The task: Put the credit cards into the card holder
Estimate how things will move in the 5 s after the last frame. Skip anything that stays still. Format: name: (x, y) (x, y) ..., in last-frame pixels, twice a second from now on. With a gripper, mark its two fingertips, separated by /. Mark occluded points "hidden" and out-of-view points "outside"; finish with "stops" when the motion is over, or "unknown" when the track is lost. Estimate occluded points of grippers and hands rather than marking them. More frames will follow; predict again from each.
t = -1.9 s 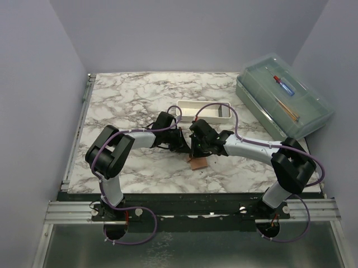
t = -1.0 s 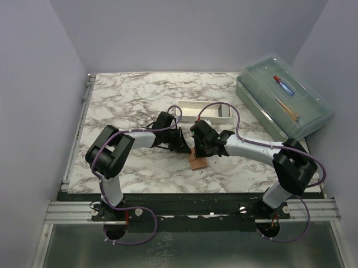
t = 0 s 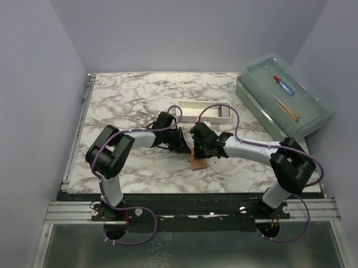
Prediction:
robot's left gripper: (190, 152)/(190, 152) (190, 152)/(190, 152) (190, 152)/(190, 152) (190, 152)/(190, 152) (190, 152)/(190, 152) (192, 148)/(192, 148) (193, 154)/(193, 154) (195, 155)/(195, 155) (195, 156)/(195, 156) (196, 158)/(196, 158) (196, 160)/(196, 160)

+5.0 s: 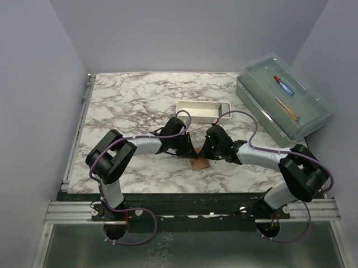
brown leather card holder: (199, 159) (199, 159) (199, 159) (200, 159) (200, 159) (199, 159) (194, 162) (190, 164) (190, 163) (193, 164) (194, 164)
robot's left gripper: (196, 159)/(196, 159) (196, 160)/(196, 160) (197, 160)/(197, 160) (196, 161)/(196, 161) (197, 162)/(197, 162) (197, 162)/(197, 162) (195, 161)/(195, 161) (174, 162)/(183, 159) (180, 163)/(181, 163) (177, 154)/(183, 152) (188, 155)/(189, 155)
robot's right gripper: (199, 155)/(199, 155) (200, 156)/(200, 156) (201, 157)/(201, 157) (201, 158)/(201, 158) (202, 159)/(202, 159) (202, 160)/(202, 160) (204, 166)/(205, 166) (201, 161)/(208, 162) (192, 173)/(194, 173) (192, 158)/(199, 160) (195, 151)/(199, 151)

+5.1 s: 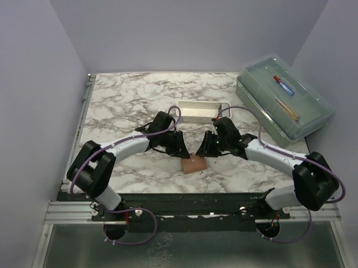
brown leather card holder: (194, 164) (194, 164) (191, 160) (188, 155) stops
robot's left gripper: (188, 157)/(190, 156) (187, 161)/(187, 161) (186, 161)/(188, 160) (178, 153)/(183, 151) (178, 145)/(182, 145) (178, 148)/(181, 148) (177, 150)/(181, 150) (176, 150)/(180, 150) (179, 151)/(179, 151) (179, 151)/(179, 151) (184, 151)/(184, 151)
robot's right gripper: (197, 154)/(200, 155) (199, 169)/(204, 171) (194, 161)/(201, 164) (189, 151)/(197, 152) (189, 151)/(197, 152) (188, 151)/(196, 151) stops

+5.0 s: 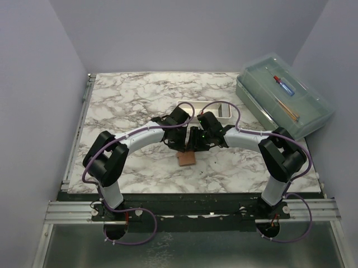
brown leather card holder: (186, 155) (186, 155) (186, 155) (186, 155) (186, 156) (184, 157) (184, 157) (185, 157) (186, 156) (189, 155) (198, 152)
robot's left gripper: (184, 151)/(184, 151) (184, 152)/(184, 152) (185, 152)/(185, 152) (185, 152)/(185, 152) (184, 154)/(184, 154) (181, 155)/(181, 155) (182, 154)/(182, 154) (183, 154)/(183, 154) (184, 154)/(184, 154) (186, 153)/(186, 153) (194, 150)/(194, 150)
robot's right gripper: (186, 150)/(194, 151) (186, 150)/(193, 150) (186, 150)/(193, 150) (186, 150)/(193, 150) (185, 149)/(192, 150) (183, 148)/(190, 149) (182, 148)/(189, 149) (184, 149)/(191, 150) (187, 149)/(195, 151) (191, 152)/(200, 153) (204, 153)/(212, 155)

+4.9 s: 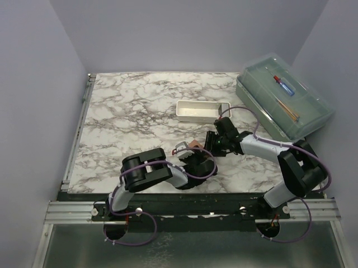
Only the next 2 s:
brown leather card holder: (198, 152) hidden (195, 164) (194, 163) (199, 158)
robot's left gripper: (194, 150)/(194, 150) (199, 147)/(199, 147) (185, 156)/(195, 155) (170, 178)/(177, 174) (188, 163)/(192, 160)
robot's right gripper: (202, 153)/(210, 155) (213, 147)/(222, 149) (208, 150)/(218, 152) (200, 162)/(203, 163) (202, 163)/(206, 165)

